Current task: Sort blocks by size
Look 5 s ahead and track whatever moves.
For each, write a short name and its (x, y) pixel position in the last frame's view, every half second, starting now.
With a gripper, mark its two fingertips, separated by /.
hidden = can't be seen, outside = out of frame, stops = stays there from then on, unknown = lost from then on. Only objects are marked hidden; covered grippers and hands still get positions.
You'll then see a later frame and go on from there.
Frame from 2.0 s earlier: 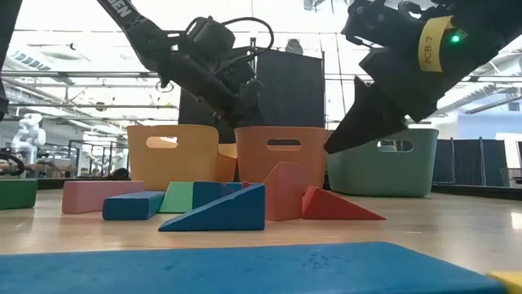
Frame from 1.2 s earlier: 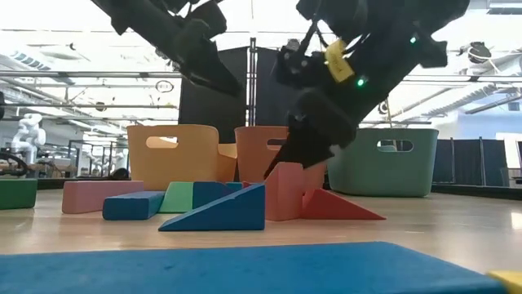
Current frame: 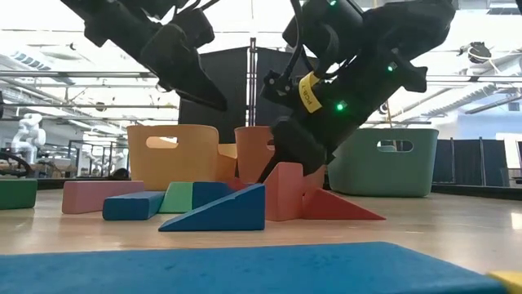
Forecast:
blue rectangular block: hidden (263, 189) (263, 154) (264, 118) (261, 90) (253, 71) (251, 67) (255, 75) (257, 87) (260, 102) (268, 120)
robot's left gripper: (228, 109)/(226, 103) (229, 104)/(225, 99) (228, 103)/(223, 98) (231, 83)/(219, 80) (235, 74)/(225, 68) (237, 69)/(227, 63) (235, 60)/(232, 58) (244, 68)/(242, 66) (245, 91)/(246, 90) (255, 102)/(256, 101) (273, 123)/(274, 123)
robot's right gripper: (264, 198)/(266, 196) (273, 187)/(275, 184) (270, 159)/(272, 157) (271, 109)/(272, 109) (259, 79)/(262, 79) (253, 65)/(256, 65) (251, 60)/(253, 60) (280, 67)/(291, 65) (294, 87)/(306, 89) (299, 123)/(311, 125) (317, 122)/(329, 126)

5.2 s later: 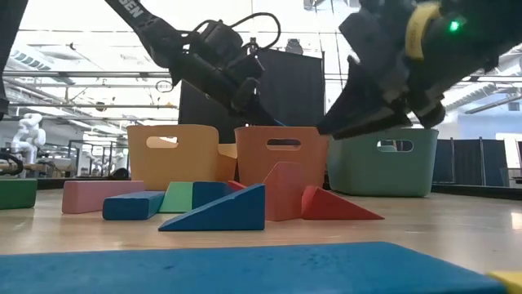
flat green block: hidden hidden hidden hidden hidden hidden (244, 183) (253, 161) (268, 122) (277, 91) (275, 77)
robot's left gripper: (275, 127)/(277, 126) (272, 129)/(276, 128) (261, 123)/(263, 122) (238, 112)/(238, 111) (239, 106)/(238, 104) (239, 106)/(238, 104) (239, 106)/(239, 104) (246, 96)/(246, 94) (252, 86)/(252, 77) (254, 82)/(256, 68) (263, 101)/(266, 82)
robot's right gripper: (321, 131)/(333, 134) (324, 172)/(334, 168) (285, 180)/(292, 175) (268, 183)/(272, 176) (257, 184)/(260, 178) (258, 202)/(260, 195) (259, 199)/(261, 196) (265, 167)/(267, 163) (283, 127)/(287, 122) (295, 101)/(299, 93) (289, 85)/(292, 77)

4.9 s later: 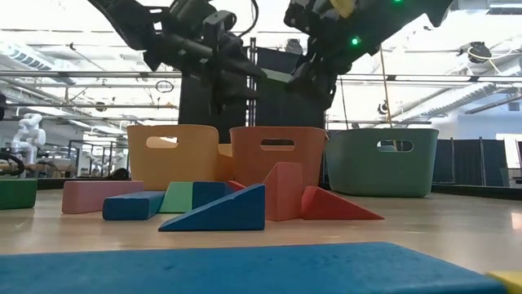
flat green block: (276, 78) (273, 76) (273, 75) (270, 90) hidden hidden hidden hidden hidden hidden hidden
robot's left gripper: (263, 95)/(265, 76) (272, 83)/(271, 62) (271, 76)/(271, 69) (269, 84)/(269, 80) (248, 123)/(249, 121) (246, 125)/(250, 120) (249, 107)/(251, 100) (209, 94)/(210, 88) (160, 107)/(160, 102) (124, 97)/(118, 90) (81, 108)/(69, 100)
robot's right gripper: (289, 87)/(293, 79) (289, 85)/(292, 77) (289, 85)/(292, 77) (305, 74)/(312, 61) (300, 76)/(309, 64) (294, 81)/(303, 69) (265, 104)/(272, 97) (234, 90)/(239, 91) (198, 91)/(200, 92) (160, 133)/(160, 130) (128, 150)/(127, 145)

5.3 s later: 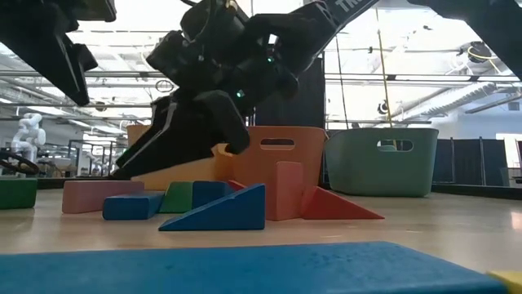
pink rectangular block: (103, 197) (103, 196) (100, 195) (94, 193) (97, 180) (123, 147) (136, 121) (136, 119) (147, 121) (181, 121) (225, 106)
long flat blue block: (135, 205) (129, 205) (127, 203) (127, 201) (133, 200) (145, 201) (153, 202) stops
robot's left gripper: (85, 105)/(74, 95) (90, 103)/(80, 94) (93, 100)/(83, 90) (94, 100)/(84, 90) (97, 99)/(87, 90) (110, 79)/(98, 72) (120, 118)/(107, 121) (125, 126)/(119, 129) (127, 126)/(125, 127) (168, 129)/(169, 130) (218, 113)/(219, 113)
robot's right gripper: (125, 170)/(121, 163) (124, 183)/(119, 176) (126, 196)/(121, 188) (136, 206)/(133, 201) (146, 191)/(145, 189) (166, 136)/(165, 136) (160, 120)/(160, 119) (156, 115)/(156, 115) (203, 122)/(201, 121) (282, 168)/(278, 166) (291, 148)/(291, 148)

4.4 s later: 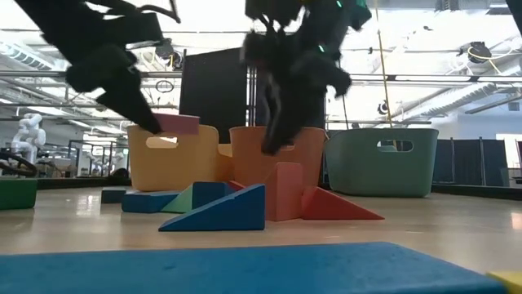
pink rectangular block: (171, 123) (220, 110) (246, 89) hidden hidden hidden hidden hidden hidden hidden hidden
robot's left gripper: (157, 130)/(157, 131) (211, 115)/(212, 115) (239, 95)/(240, 94) (248, 119)/(250, 119) (250, 130)/(253, 129) (221, 125)/(223, 125) (207, 94)/(209, 94) (176, 94)/(177, 95) (128, 81)/(128, 81) (77, 116)/(72, 117) (71, 176)/(68, 180)
robot's right gripper: (268, 152)/(264, 151) (288, 153)/(289, 151) (282, 133)/(285, 135) (278, 126)/(281, 129) (278, 134)/(282, 135) (257, 154)/(261, 153) (241, 137)/(245, 137) (258, 155)/(263, 153) (238, 121)/(243, 121) (187, 129)/(194, 130) (111, 164)/(131, 163)

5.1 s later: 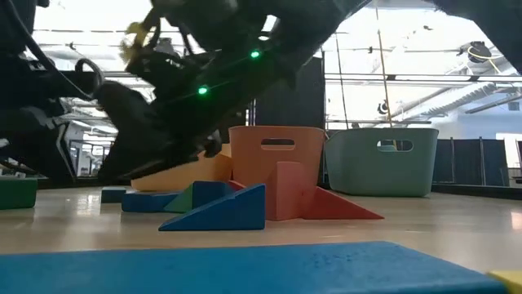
gray-blue block: (114, 195) (114, 195) (109, 195) (114, 192) (147, 186) (150, 163) (152, 141) (169, 112) (185, 95) (194, 89) (204, 83)
light green wedge: (181, 199) (181, 199) (181, 199) (181, 199) (184, 199) (192, 200) stops
dark blue wedge: (213, 197) (213, 197) (213, 197) (213, 197) (216, 197) (229, 197) (235, 198) stops
robot's left gripper: (72, 180)/(69, 185) (95, 186)/(93, 190) (93, 189)/(91, 192) (85, 186)/(82, 189) (90, 164)/(86, 165) (111, 159)/(114, 157) (137, 153)/(135, 141) (156, 149)/(151, 131) (182, 122)/(170, 102) (214, 94)/(206, 69) (210, 85)/(208, 80)
robot's right gripper: (104, 175)/(132, 173) (90, 210)/(135, 203) (118, 210)/(141, 206) (138, 216)/(149, 213) (180, 193)/(186, 186) (182, 166)/(187, 156) (181, 153)/(186, 142) (196, 114)/(200, 102) (230, 98)/(233, 84) (233, 96)/(236, 83) (234, 94)/(238, 80)

